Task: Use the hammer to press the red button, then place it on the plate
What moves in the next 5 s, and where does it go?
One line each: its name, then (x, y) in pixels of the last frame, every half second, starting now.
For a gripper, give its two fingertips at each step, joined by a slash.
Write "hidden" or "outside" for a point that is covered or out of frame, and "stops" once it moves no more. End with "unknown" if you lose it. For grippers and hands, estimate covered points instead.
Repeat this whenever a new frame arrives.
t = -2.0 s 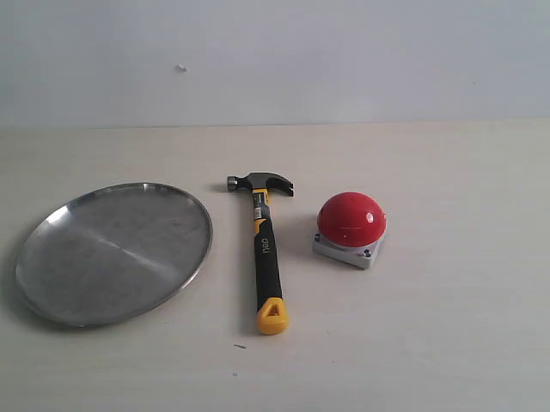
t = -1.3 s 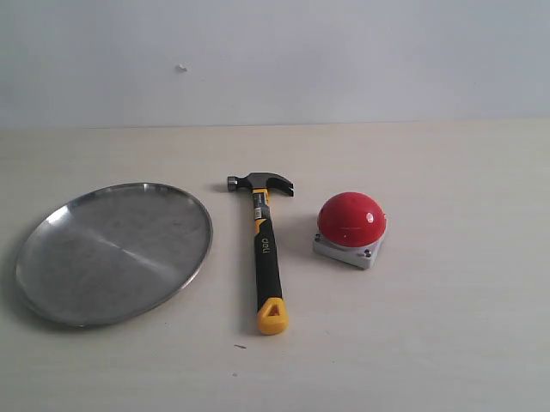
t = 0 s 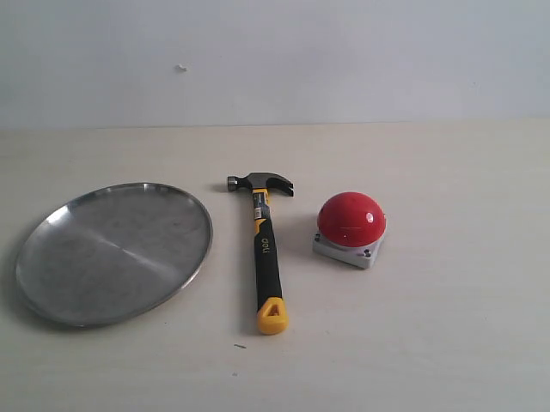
black and yellow claw hammer: (266, 245) (266, 245) (266, 245) (266, 245) (266, 245) (266, 245) (266, 245) (266, 245) (266, 245) (267, 245) (260, 229)
right gripper: outside outside outside (525, 160)/(528, 167) (382, 138)/(387, 147) (277, 173)/(284, 173) (261, 199)/(275, 200) (252, 224)/(287, 218) (251, 225)/(283, 220) (251, 223)/(276, 221) (246, 211)/(264, 209)

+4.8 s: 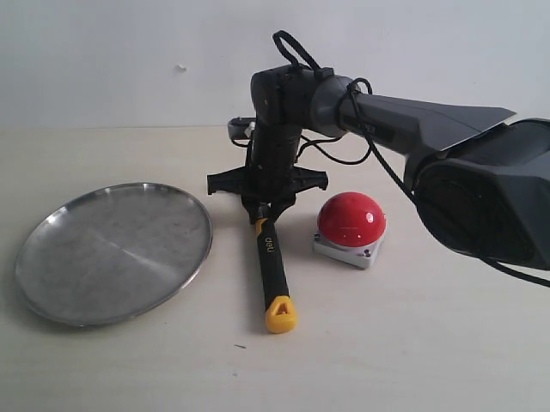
black and yellow claw hammer: (269, 245) (247, 205) (226, 165) (167, 95) (177, 198) (288, 247) (313, 233) (311, 209) (333, 173) (367, 139) (362, 151)
right gripper: (254, 222)/(272, 221) (235, 194)/(253, 192) (215, 166)/(234, 164) (159, 83)/(186, 83) (160, 175)/(195, 175) (241, 171)/(272, 164) (247, 148)/(277, 137) (229, 128)/(260, 116) (266, 98)/(298, 85) (320, 71)/(354, 59) (316, 70)/(355, 58)

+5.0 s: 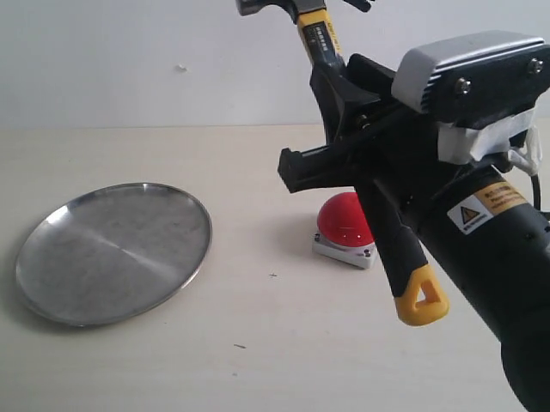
black and yellow claw hammer: (362, 151) (320, 154) (298, 144) (290, 116) (268, 94) (221, 100) (184, 118) (173, 120) (172, 130) (182, 129) (192, 124)
left gripper: outside outside outside outside (106, 207)/(101, 196) (135, 215)/(130, 203) (178, 197)/(172, 184) (183, 185)/(176, 173) (227, 181)/(218, 170) (228, 192)/(231, 183) (230, 202)/(242, 194)
right gripper: (316, 70)/(355, 58) (280, 89)/(316, 77) (261, 84)/(298, 72) (255, 52)/(293, 42) (231, 26)/(269, 18) (183, 38)/(216, 31) (153, 58)/(182, 51) (140, 58)/(171, 51) (134, 75)/(164, 67) (148, 74)/(181, 68) (161, 70)/(197, 66)

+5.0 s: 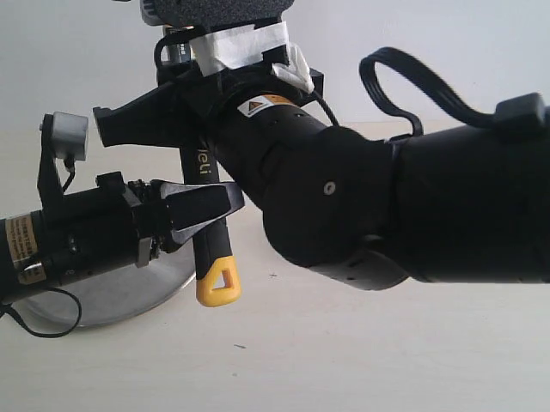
black and yellow claw hammer: (192, 124) (211, 136) (217, 139) (224, 143) (208, 127) (176, 79) (165, 60) (152, 39) (145, 27) (138, 24) (130, 21)
left gripper: (230, 202)/(242, 194) (229, 216)/(225, 209) (230, 220)/(224, 211) (231, 224)/(222, 214) (211, 206)/(201, 194) (186, 176)/(178, 155) (179, 164)/(170, 141) (172, 142)/(162, 121) (168, 129)/(156, 108) (166, 124)/(154, 103) (165, 120)/(152, 99)
right gripper: (161, 70)/(197, 66) (181, 76)/(245, 73) (194, 73)/(266, 68) (206, 70)/(288, 62) (240, 27)/(297, 18) (268, 106)/(302, 80) (294, 92)/(308, 68) (259, 82)/(273, 55) (218, 101)/(236, 59) (172, 89)/(190, 51) (124, 69)/(141, 40)

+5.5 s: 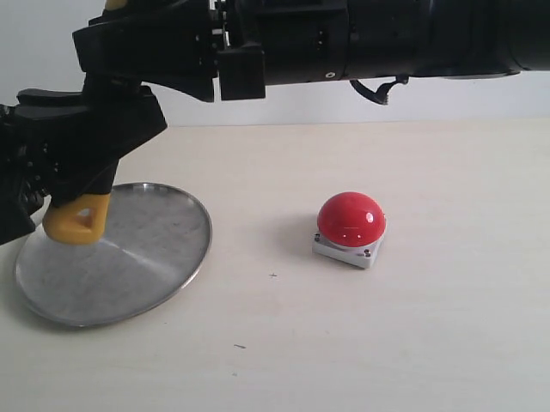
black and yellow claw hammer: (122, 19) (121, 16) (120, 14) (130, 15) (136, 20) (208, 20) (339, 36) (430, 188) (459, 229) (456, 212) (451, 188)
left gripper: (163, 116)/(150, 95) (165, 109)/(152, 90) (167, 103)/(153, 85) (188, 105)/(172, 89) (212, 120)/(188, 97) (184, 134)/(163, 111) (84, 145)/(76, 133) outside outside outside outside
right gripper: (76, 48)/(93, 29) (75, 42)/(91, 24) (73, 35)/(90, 19) (83, 39)/(102, 24) (90, 46)/(114, 30) (162, 27)/(186, 18) (290, 18)/(308, 9) (393, 173)/(414, 158) (426, 214)/(447, 200) (425, 200)/(445, 185) (419, 176)/(440, 163)

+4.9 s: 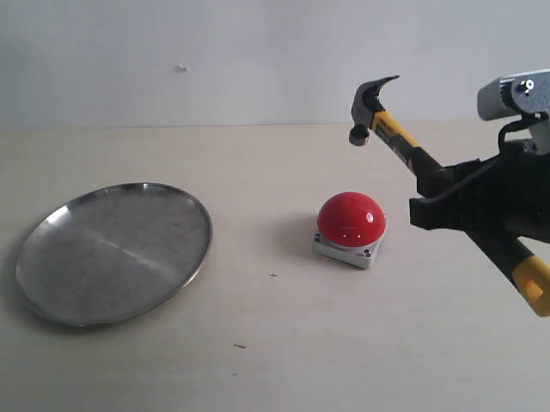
black and yellow claw hammer: (449, 194) (421, 187) (379, 189) (315, 179) (218, 154) (156, 137) (149, 134) (142, 131) (145, 172) (148, 213) (150, 229)
right gripper: (419, 183)/(439, 169) (389, 175)/(411, 162) (348, 177)/(370, 163) (289, 172)/(310, 157) (204, 157)/(220, 141) (146, 142)/(160, 127) (129, 128)/(147, 116) (113, 113)/(133, 105) (118, 157)/(138, 148) (123, 201)/(143, 191) (125, 218)/(144, 209)

